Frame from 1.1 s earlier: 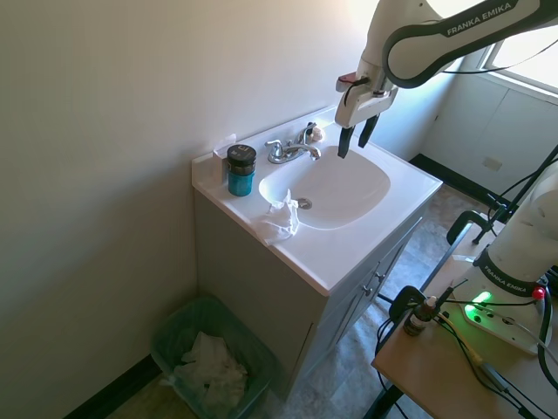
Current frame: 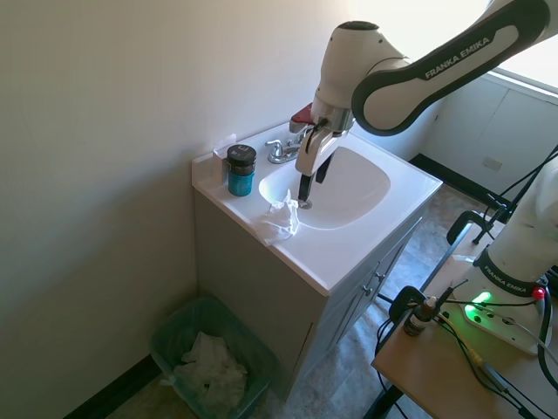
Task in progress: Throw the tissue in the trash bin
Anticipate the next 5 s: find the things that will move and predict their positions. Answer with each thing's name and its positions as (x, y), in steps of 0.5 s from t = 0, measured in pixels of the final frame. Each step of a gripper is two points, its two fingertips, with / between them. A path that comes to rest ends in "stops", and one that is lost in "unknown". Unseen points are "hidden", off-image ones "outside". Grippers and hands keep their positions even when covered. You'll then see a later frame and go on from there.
crumpled white tissue: (278, 220) (278, 220) (278, 220) (280, 219) (276, 222) (260, 245) (243, 280) (234, 306) (231, 335) (228, 363) (226, 381)
gripper: (318, 181)/(303, 197) (301, 202)/(286, 220) (297, 211)/(282, 229) (296, 214)/(285, 226) (290, 211)/(285, 217) (273, 233)/(273, 234) (252, 278)/(252, 278) (241, 292)/(241, 292) (239, 289)/(237, 293) (237, 271)/(227, 289) (256, 220)/(239, 247)

